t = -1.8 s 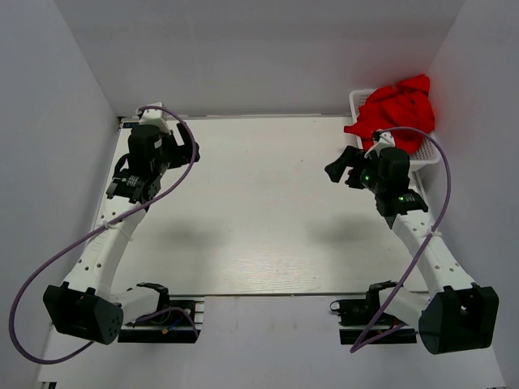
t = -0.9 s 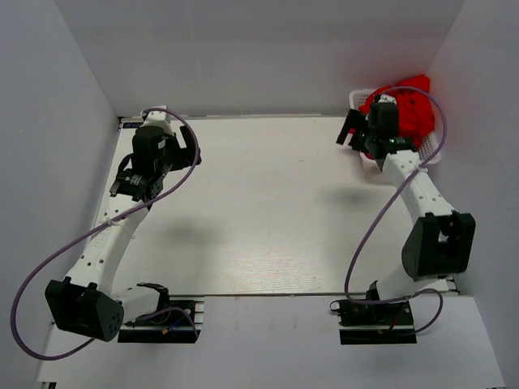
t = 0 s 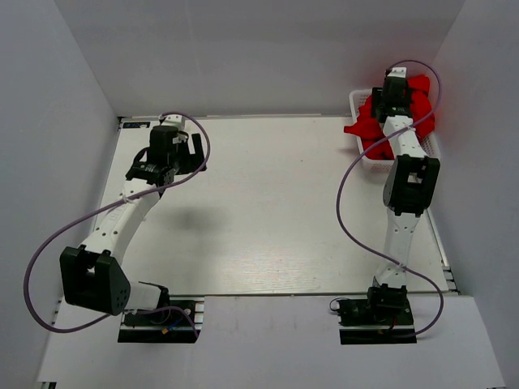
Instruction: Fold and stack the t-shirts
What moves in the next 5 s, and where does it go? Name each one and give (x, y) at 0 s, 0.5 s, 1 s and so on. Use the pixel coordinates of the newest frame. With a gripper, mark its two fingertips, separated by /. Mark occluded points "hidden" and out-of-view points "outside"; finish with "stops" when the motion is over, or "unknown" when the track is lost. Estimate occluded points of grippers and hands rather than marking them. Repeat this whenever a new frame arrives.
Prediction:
red t-shirt: (396, 112) (396, 112) (396, 112) (397, 110) (403, 101) (401, 81) (336, 87) (265, 153) (247, 198) stops
robot's left gripper: (177, 163)/(203, 160) (179, 165)/(205, 163) (180, 165)/(206, 163) (184, 166)/(207, 164) (183, 165)/(209, 164) (185, 163)/(210, 162) (181, 159)/(207, 157) (165, 166)/(192, 160) (167, 187)/(193, 178) (170, 216)/(196, 207) (178, 208)/(203, 200)
robot's right gripper: (381, 111)/(401, 111) (388, 111)/(405, 110) (387, 115)/(400, 114) (397, 113)/(397, 113) (430, 65)/(430, 65) (436, 11)/(436, 11) outside (290, 35)/(290, 35) (303, 158)/(325, 159) (319, 170)/(344, 171) (318, 177)/(342, 180)

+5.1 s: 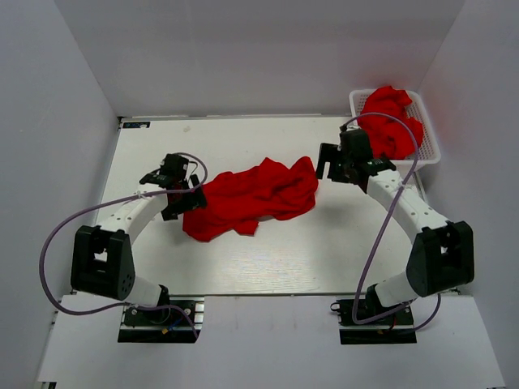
red t-shirt: (247, 198) (247, 198) (247, 198) (247, 198) (247, 185) (241, 148) (248, 141) (250, 170) (248, 190) stops
robot's left gripper: (178, 217)/(202, 208) (178, 234)/(201, 224) (184, 231)/(200, 224) (180, 236)/(198, 228) (196, 218)/(196, 218) (154, 129)/(154, 129) (93, 106)/(93, 106) (136, 95)/(136, 95) (178, 164)/(178, 164) (172, 142)/(193, 135) (164, 157)/(188, 147)
robot's right gripper: (317, 173)/(341, 176) (308, 171)/(332, 172) (302, 178)/(324, 175) (297, 175)/(318, 171) (305, 167)/(305, 167) (348, 113)/(348, 113) (417, 90)/(417, 90) (378, 112)/(378, 112) (325, 151)/(325, 151) (314, 131)/(336, 132) (325, 140)/(349, 143)

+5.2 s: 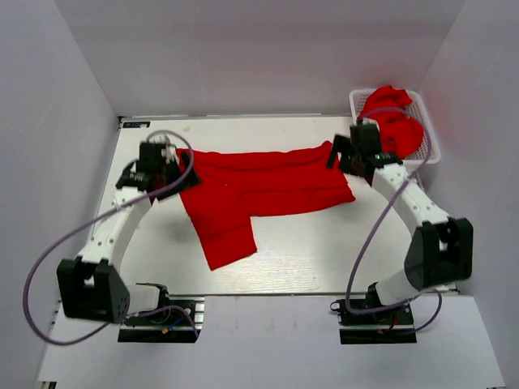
red t-shirt: (248, 191) (248, 191) (248, 191) (248, 191) (248, 191) (249, 190) (249, 190) (249, 189) (258, 183) (277, 163) (271, 132)
robot's left gripper: (177, 192)/(200, 182) (188, 253)/(211, 243) (198, 267)/(221, 264) (203, 267)/(221, 267) (219, 264)/(219, 264) (222, 256)/(222, 256) (223, 254)/(223, 254) (224, 253)/(224, 253) (222, 216)/(222, 216) (191, 134)/(191, 134) (118, 70)/(118, 70)
robot's right gripper: (329, 164)/(354, 170) (339, 187)/(363, 196) (346, 190)/(370, 199) (350, 189)/(374, 199) (351, 191)/(376, 200) (340, 195)/(363, 203) (341, 193)/(362, 201) (345, 196)/(349, 197) (351, 188)/(351, 188) (381, 128)/(381, 128) (429, 61)/(429, 61)

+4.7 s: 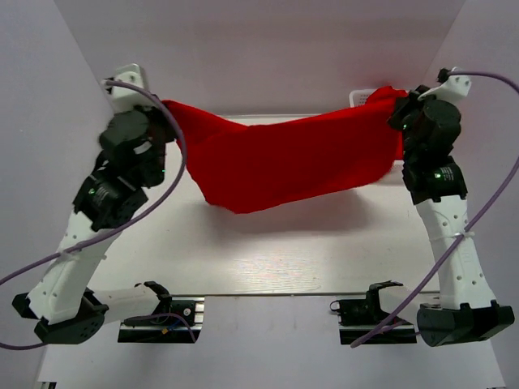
red t-shirt: (284, 153) (263, 121) (264, 129) (253, 173) (257, 201) (259, 216) (257, 197) (257, 197) (256, 199) (257, 202) (258, 204)
robot's left gripper: (163, 104)/(163, 104) (96, 54)/(96, 54) (28, 30)/(28, 30) outside (155, 37)/(155, 37) (192, 122)/(192, 122) (188, 112)/(188, 112) (191, 127)/(191, 127) (189, 142)/(189, 142) (193, 173)/(193, 173) (200, 192)/(200, 192)
robot's right gripper: (400, 98)/(400, 98) (448, 45)/(448, 45) (480, 52)/(480, 52) outside (379, 116)/(379, 116) (331, 147)/(331, 147) (325, 125)/(325, 125) (328, 122)/(328, 122) (333, 131)/(333, 131) (336, 132)/(336, 132) (339, 131)/(339, 131)

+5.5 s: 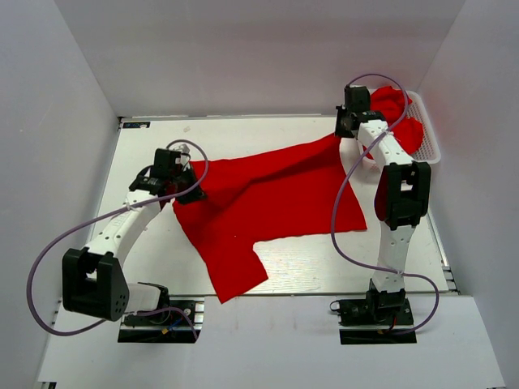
red t-shirt: (259, 204) (257, 205) (256, 206) (256, 207) (256, 207) (255, 205) (248, 197) (242, 190) stops
robot's left gripper: (206, 197)/(206, 197) (205, 220)/(205, 220) (205, 230)/(205, 230) (190, 227)/(213, 219) (195, 182)/(217, 174) (194, 179)/(214, 170) (182, 169)/(200, 159) (182, 156)/(200, 146) (165, 166)/(188, 156) (183, 243)/(207, 235) (191, 275)/(214, 269)
robot's right gripper: (341, 134)/(341, 134) (341, 140)/(341, 140) (342, 150)/(342, 150) (335, 153)/(349, 154) (321, 151)/(343, 151) (304, 148)/(323, 149) (312, 143)/(332, 148) (310, 139)/(329, 142) (323, 136)/(346, 138) (336, 196)/(359, 205) (337, 196)/(360, 206)

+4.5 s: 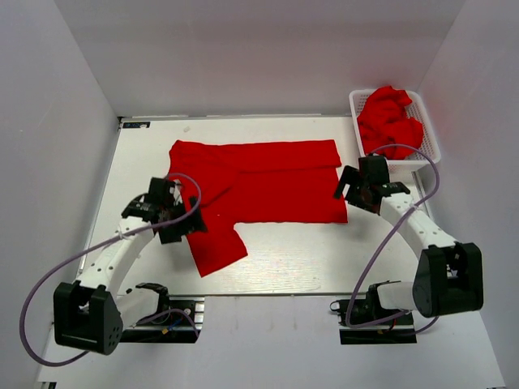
red t-shirt: (242, 190) (242, 190) (242, 190) (242, 189) (242, 189) (242, 187) (246, 185) (248, 182) (249, 178) (248, 173) (248, 170)
robot's left gripper: (183, 239)/(206, 231) (191, 274)/(214, 268) (196, 276)/(209, 273) (206, 273)/(206, 273) (203, 267)/(203, 267) (209, 252)/(209, 252) (207, 228)/(207, 228) (204, 201)/(204, 201) (199, 185)/(199, 185) (196, 165)/(196, 165) (194, 151)/(194, 151)
robot's right gripper: (336, 195)/(359, 204) (337, 196)/(360, 206) (337, 201)/(360, 211) (340, 207)/(363, 216) (333, 211)/(353, 219) (337, 212)/(347, 216) (344, 215)/(344, 215) (345, 202)/(345, 202) (346, 185)/(346, 185) (345, 174)/(345, 174) (343, 163)/(343, 163)

